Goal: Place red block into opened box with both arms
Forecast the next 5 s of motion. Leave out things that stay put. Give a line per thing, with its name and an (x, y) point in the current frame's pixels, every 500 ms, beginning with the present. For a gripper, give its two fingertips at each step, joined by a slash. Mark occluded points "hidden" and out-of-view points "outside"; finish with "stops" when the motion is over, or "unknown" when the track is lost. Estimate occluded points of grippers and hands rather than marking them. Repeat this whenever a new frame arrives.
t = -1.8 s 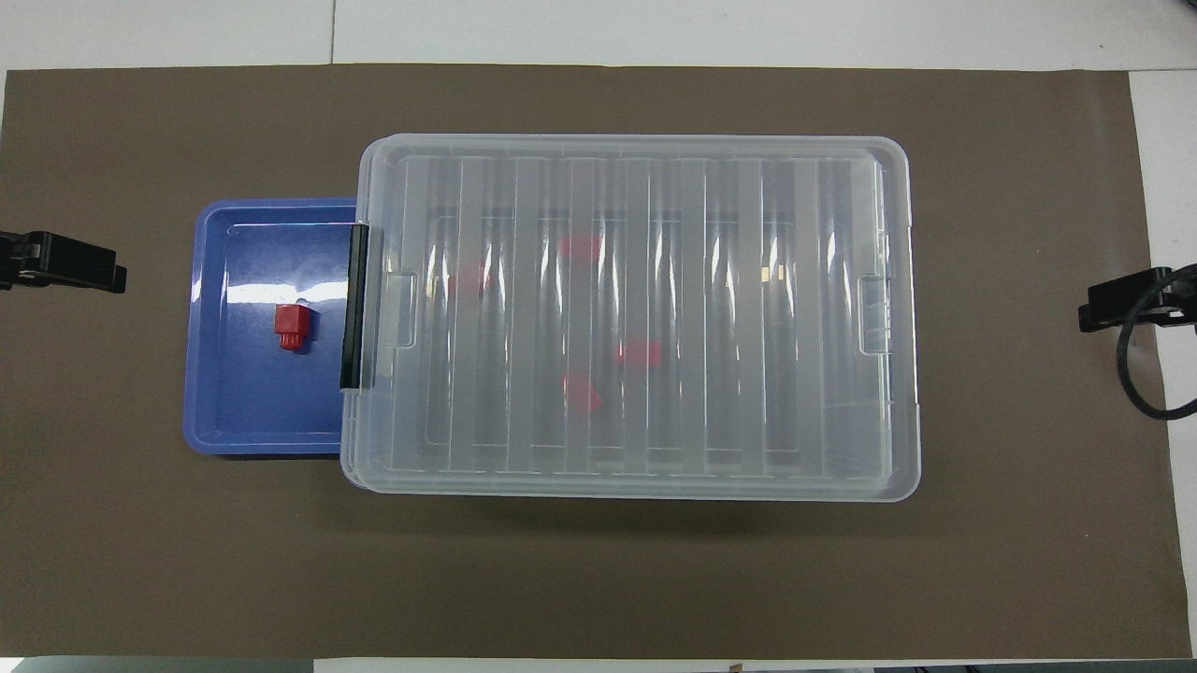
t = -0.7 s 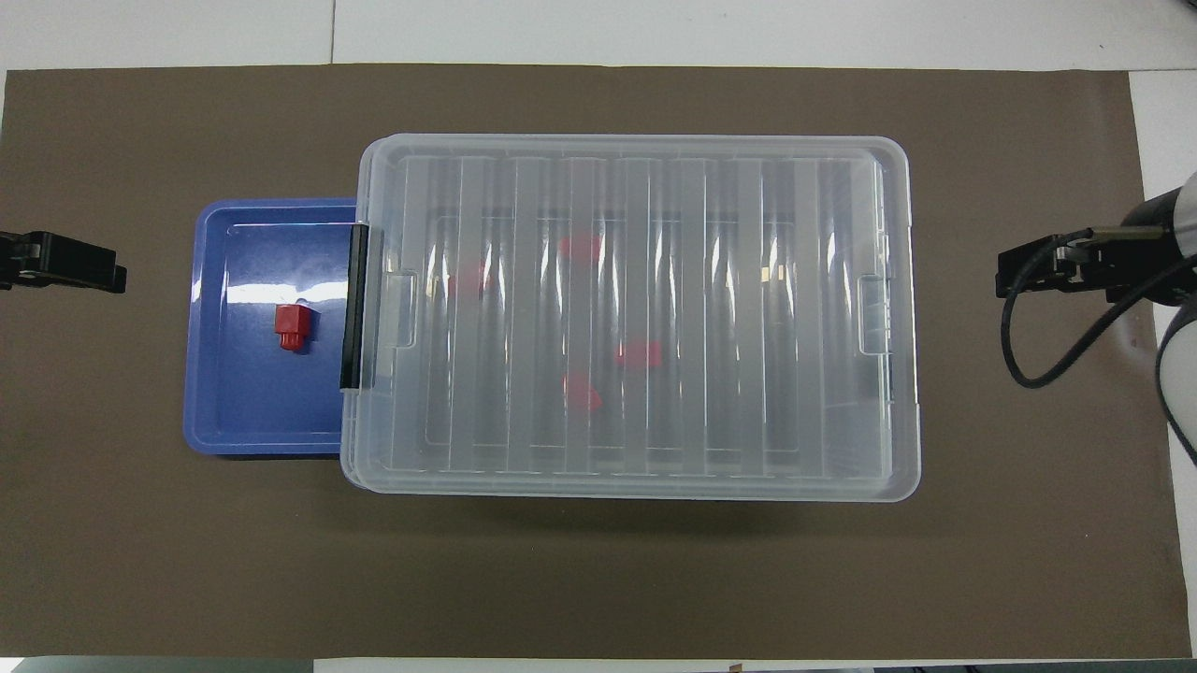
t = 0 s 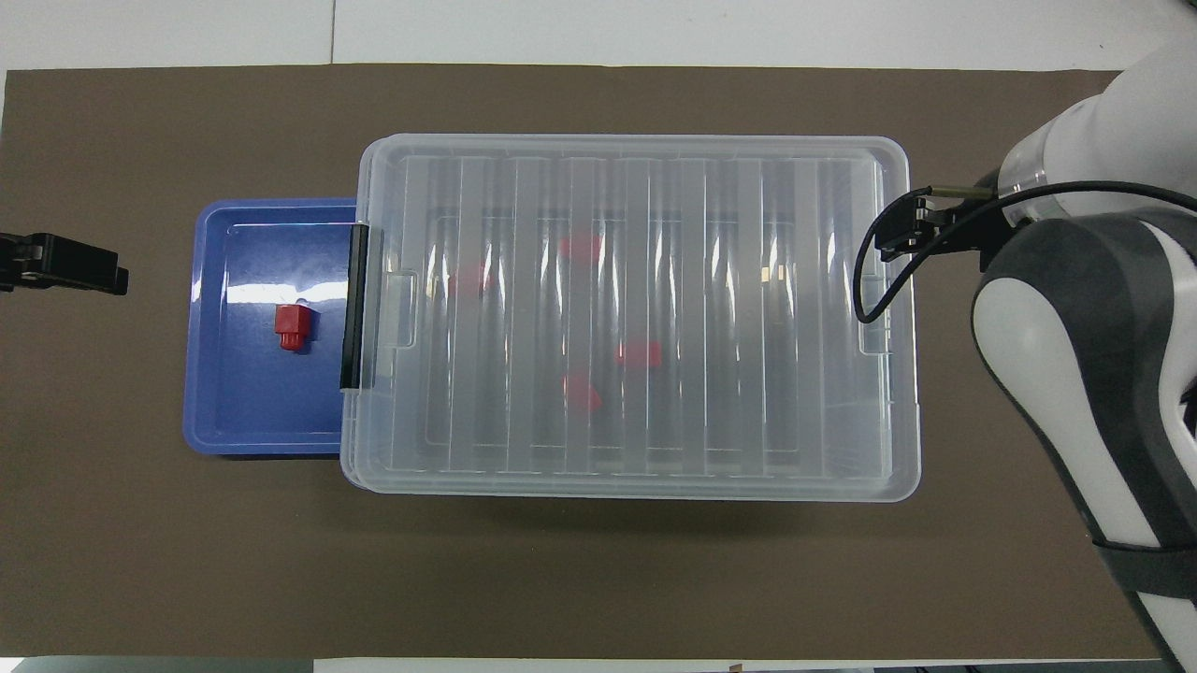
clear ribbed plastic lid: (632, 316) (632, 316) (632, 316) (632, 316) (634, 316) (646, 316) (676, 316) (704, 317) (729, 318) (754, 318) (783, 320)
red block: (292, 327) (292, 327) (292, 327) (292, 327) (292, 327) (293, 327) (292, 324) (247, 303) (174, 286) (106, 279) (68, 298)
robot's left gripper: (108, 277)/outside (142, 275)/(42, 273) (229, 289)/(147, 287) (304, 298)/(236, 294) (318, 314)/(253, 310) (310, 311)/(278, 311) (307, 309)/(283, 309) (271, 285)/(245, 285) (182, 260)/(151, 262) (124, 247)/(88, 249) (88, 269)/(48, 270)
robot's right gripper: (984, 260)/(893, 250) (951, 286)/(868, 279) (944, 306)/(863, 301) (965, 315)/(885, 315) (979, 317)/(899, 318) (999, 314)/(918, 318) (1023, 312)/(943, 318) (1044, 311)/(965, 320) (1070, 306)/(992, 319) (1090, 307)/(1013, 321) (1121, 310)/(1044, 326)

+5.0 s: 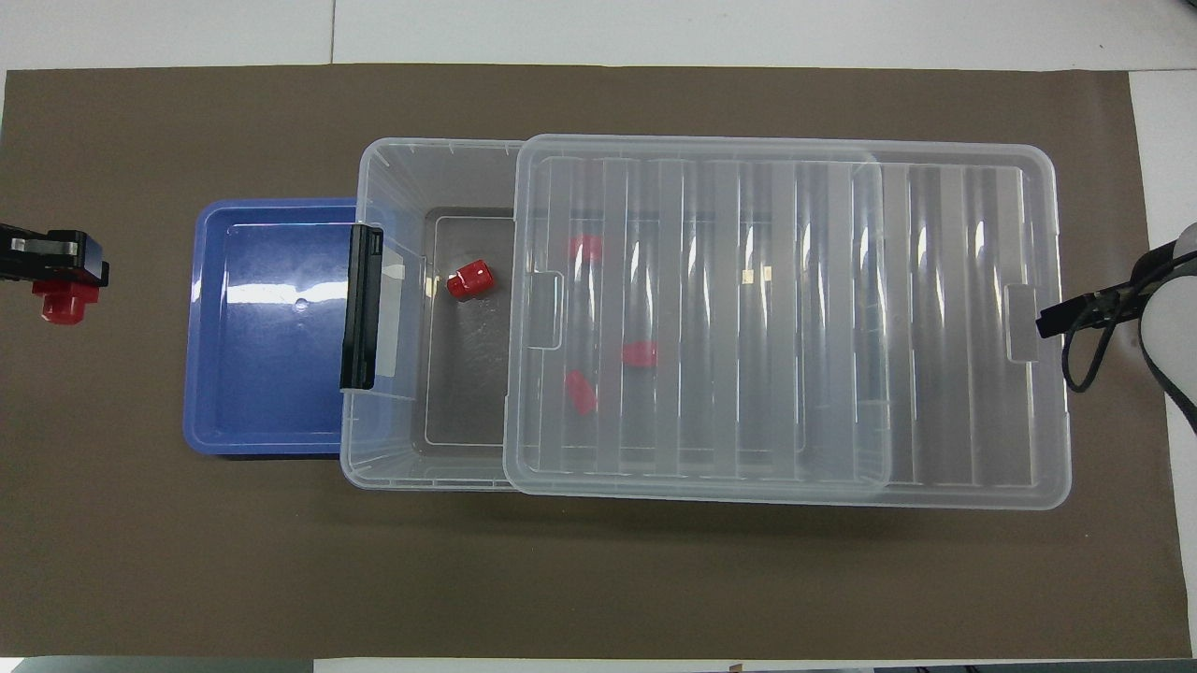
clear ribbed plastic lid: (785, 320) (805, 320) (826, 322) (842, 323) stops
red block: (65, 299) (92, 303) (151, 304) (367, 314) (459, 336) (500, 360) (509, 377) stops
robot's left gripper: (89, 270)/(49, 270) (116, 274)/(79, 274) (168, 275)/(132, 274) (384, 280)/(351, 282) (487, 309)/(459, 311) (512, 342)/(487, 343) (525, 361)/(501, 361) (518, 365)/(494, 366) (529, 351)/(473, 357) (479, 306)/(402, 322) (338, 300)/(251, 312)
robot's right gripper: (1123, 310)/(1046, 326) (1141, 308)/(1065, 327) (1161, 311)/(1086, 333) (1175, 314)/(1102, 339) (1176, 314)/(1104, 340) (1176, 310)/(1104, 336) (1176, 307)/(1104, 336) (1176, 302)/(1106, 335) (1176, 299)/(1107, 334) (1177, 298)/(1108, 333) outside/(1136, 324)

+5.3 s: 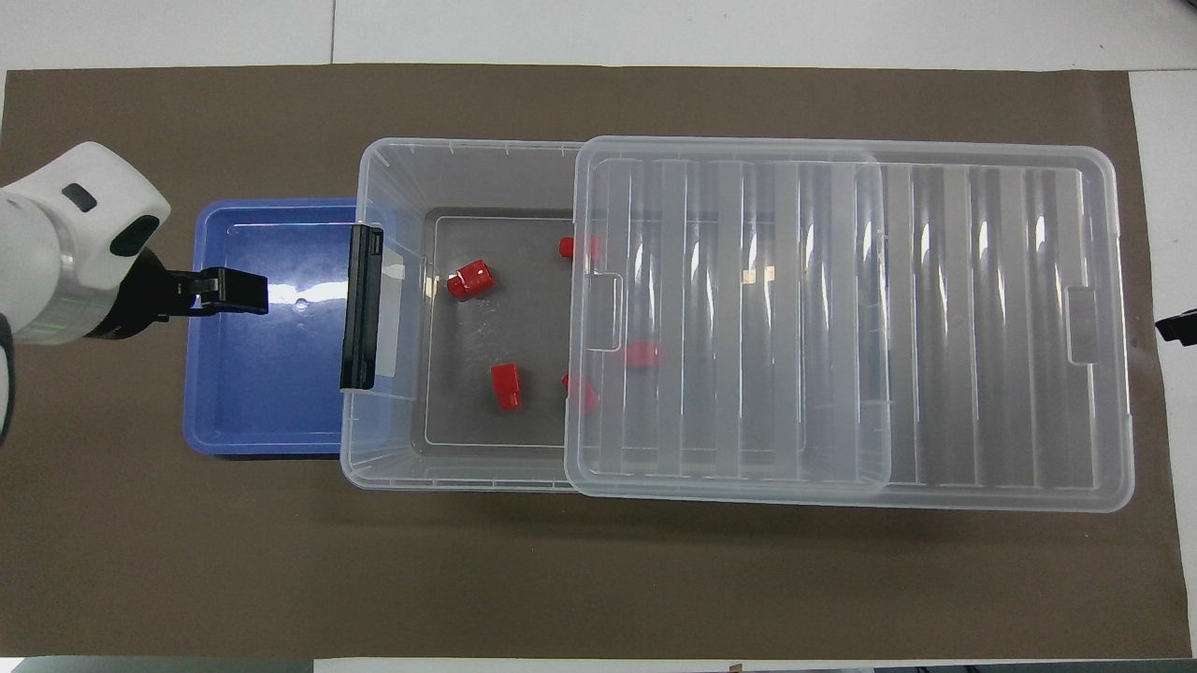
clear ribbed plastic lid: (849, 323) (849, 323) (849, 323) (849, 323) (830, 322) (801, 319) (762, 315) (725, 314) (684, 314) (667, 314) (653, 314)
robot's left gripper: (247, 297)/(154, 306) (143, 299)/(45, 309) (138, 302)/(37, 311) (136, 285)/(34, 291) (149, 292)/(47, 294) (136, 295)/(33, 291) stops
robot's right gripper: outside/(1170, 328) outside (1184, 321)/(1183, 321) (1141, 314)/(1140, 314) (1113, 307)/(1112, 307) (1072, 301)/(1071, 301) (1034, 296)/(1034, 296) (997, 296)/(996, 296) (953, 296)/(952, 296) (938, 295)/(937, 295) (932, 295)/(932, 295)

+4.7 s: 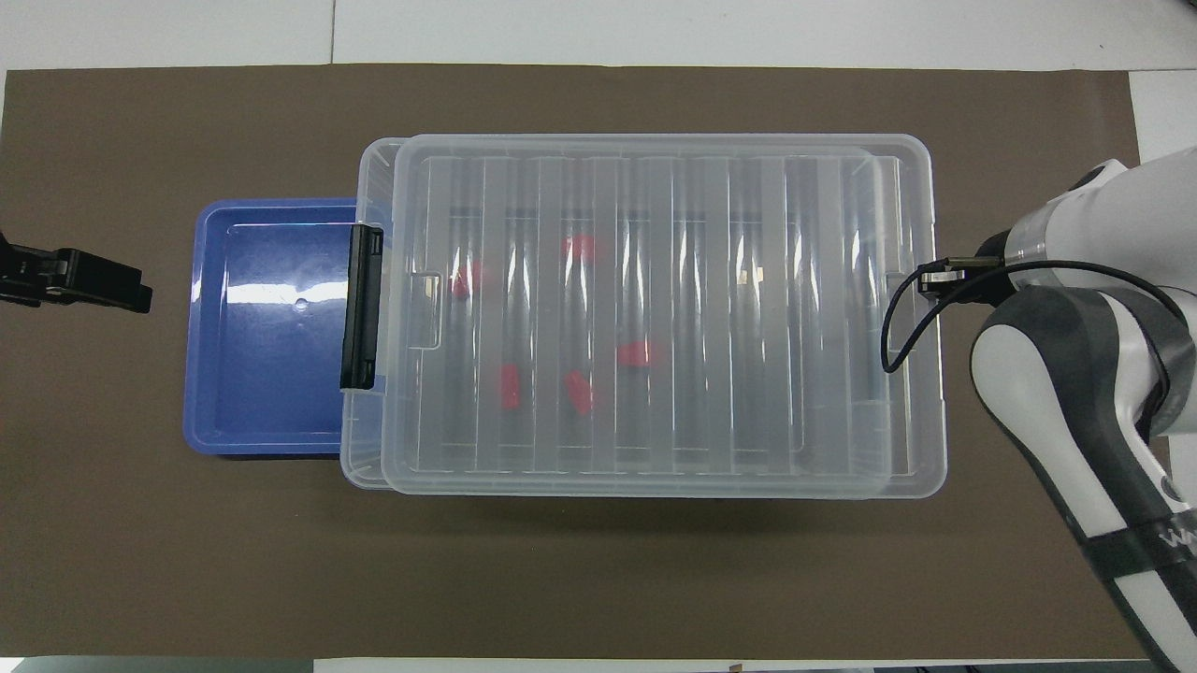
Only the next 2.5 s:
clear ribbed plastic lid: (662, 314) (647, 314) (636, 314) stops
robot's right gripper: (936, 295)/(935, 295) (921, 295)/(920, 295) (909, 294)/(909, 294) (933, 307)/(913, 306) (1032, 298)/(945, 294) (1119, 326)/(1019, 317)

